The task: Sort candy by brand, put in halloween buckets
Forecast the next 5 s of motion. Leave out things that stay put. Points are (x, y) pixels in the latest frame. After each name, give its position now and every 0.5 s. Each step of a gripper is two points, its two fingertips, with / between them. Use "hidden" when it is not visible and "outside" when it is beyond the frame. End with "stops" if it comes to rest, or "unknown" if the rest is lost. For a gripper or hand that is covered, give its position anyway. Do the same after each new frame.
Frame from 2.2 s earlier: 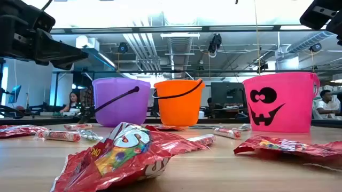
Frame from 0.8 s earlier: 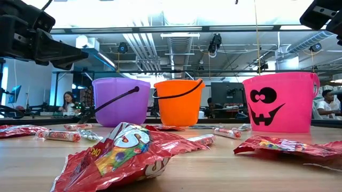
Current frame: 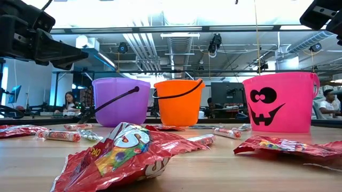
red Skittles packet: (291, 147) (291, 147) (291, 147) (291, 147) (291, 147) (291, 147) (291, 147) (291, 147) (291, 147) (289, 147) (276, 144)
robot's left gripper: (86, 56)/(81, 53) (86, 56)/(81, 53) (86, 55)/(81, 53) (89, 25)/(85, 16) (84, 2)/outside (90, 12)/(85, 4) (97, 20)/(92, 11) outside outside outside outside
robot's right gripper: outside outside outside outside/(338, 11) outside outside outside/(233, 1) (244, 0)/(240, 8) (265, 57)/(255, 62) (289, 132)/(257, 130) (271, 149)/(267, 148)

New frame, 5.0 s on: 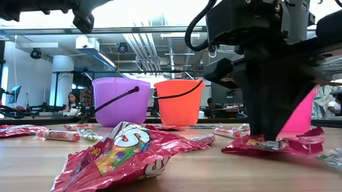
red Skittles packet: (276, 144) (244, 141) (246, 142) (249, 142) (246, 143) (238, 131) (232, 79) (262, 58) hidden hidden hidden
Smarties candy roll: (197, 141) (194, 141) (194, 141) (194, 141) (190, 141) (186, 140) (183, 140) stops
robot's left gripper: outside outside outside (115, 2)/outside (117, 5)/outside (117, 5)/outside (117, 5)/outside (120, 8)/outside (122, 10)/(119, 0) (128, 1)/outside (158, 27)/(158, 14)
robot's right gripper: (271, 149)/(267, 148) (238, 100)/(238, 100) (228, 63)/(228, 63) (248, 118)/(230, 117) (248, 145)/(227, 142) (237, 138)/(236, 138) (219, 53)/(219, 53) (266, 54)/(266, 54) (268, 57)/(270, 56) (259, 53)/(264, 53) (265, 30)/(269, 32)

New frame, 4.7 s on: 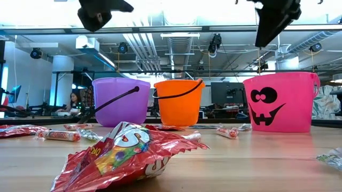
Smarties candy roll: (183, 140) (183, 140) hidden (193, 140) (169, 81) (133, 31) (113, 45) hidden hidden hidden hidden
robot's left gripper: (132, 7)/outside (178, 68)/(183, 58) (181, 134)/(197, 143) (182, 146)/(184, 147) (170, 73)/(171, 73) (125, 26)/(125, 26) (113, 50)/(113, 50) (119, 57)/(119, 57) (118, 83)/(118, 83) (119, 72)/(120, 71) (122, 28)/(122, 26)
robot's right gripper: (259, 45)/(264, 46) (271, 23)/(275, 27) (270, 21)/(274, 26) (268, 19)/(272, 24) (267, 23)/(271, 27) (260, 22)/(265, 25) (243, 41)/(249, 40) (238, 52)/(242, 52) (225, 55)/(230, 56) (207, 44)/(210, 48) (171, 84)/(173, 83)

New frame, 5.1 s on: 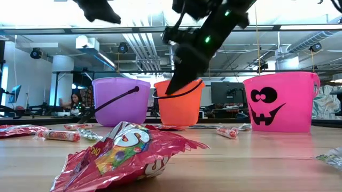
red Skittles packet: (168, 128) (168, 128) (166, 128) (187, 93) hidden hidden hidden hidden hidden hidden hidden
robot's left gripper: (120, 21)/(120, 19) (115, 7)/(115, 5) (115, 7)/(115, 4) (113, 10)/(112, 8) (117, 23)/(115, 21) (115, 32)/(114, 30) (83, 72)/(85, 71) (79, 105)/(81, 105) (87, 105)/(90, 102) (88, 101)/(92, 99) (80, 119)/(85, 120)
robot's right gripper: (168, 94)/(170, 92) (162, 126)/(164, 121) (166, 134)/(167, 133) (172, 87)/(172, 87) (251, 60)/(251, 60) (258, 66)/(261, 66) (206, 58)/(209, 59) (204, 62)/(206, 62) (209, 57)/(213, 59) (211, 58)/(215, 61) (211, 59)/(215, 61)

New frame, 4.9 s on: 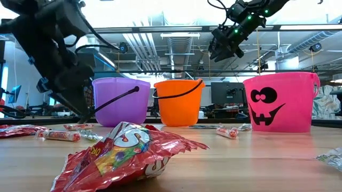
Smarties candy roll: (78, 127) (81, 128) (87, 129) (89, 129) (90, 129) (90, 129) (93, 129) (97, 128) (100, 113) (105, 54) (114, 65)
robot's left gripper: (82, 114)/(87, 115) (75, 128)/(75, 128) (82, 94)/(82, 94) (91, 84)/(93, 84) (78, 116)/(84, 118) (90, 97)/(96, 97) (92, 122)/(98, 121) (94, 134)/(96, 134) (100, 114)/(101, 114) (109, 41)/(110, 40) (118, 66)/(119, 66)
robot's right gripper: (211, 59)/(215, 61) (211, 59)/(215, 61) (211, 64)/(214, 66) (210, 59)/(211, 60) (210, 45)/(212, 48) (211, 45)/(214, 47) (213, 47)/(215, 49) (214, 48)/(216, 51) (214, 49)/(216, 52) (214, 49)/(216, 51) (214, 41)/(217, 45)

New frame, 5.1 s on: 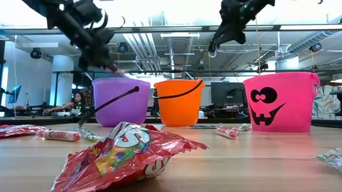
silver wrapped candy: (90, 135) (90, 135) (90, 135) (90, 135) (90, 135) (89, 131) (104, 118) (144, 89) (176, 67) hidden hidden
robot's left gripper: (114, 72)/(114, 72) (110, 82)/(111, 80) (105, 31)/(101, 24) (103, 68)/(95, 63) (92, 120)/(79, 118) (93, 140)/(88, 140) (111, 89)/(110, 89) (155, 53)/(155, 53) (173, 74)/(173, 74) (174, 78)/(175, 77) (159, 43)/(161, 40)
robot's right gripper: (215, 38)/(217, 43) (214, 41)/(217, 45) (215, 44)/(218, 48) (214, 38)/(215, 42) (220, 24)/(222, 30) (222, 21)/(224, 27) (222, 22)/(224, 27) (221, 26)/(223, 31) (220, 40)/(223, 44) (222, 42)/(226, 46) (225, 43)/(228, 47)

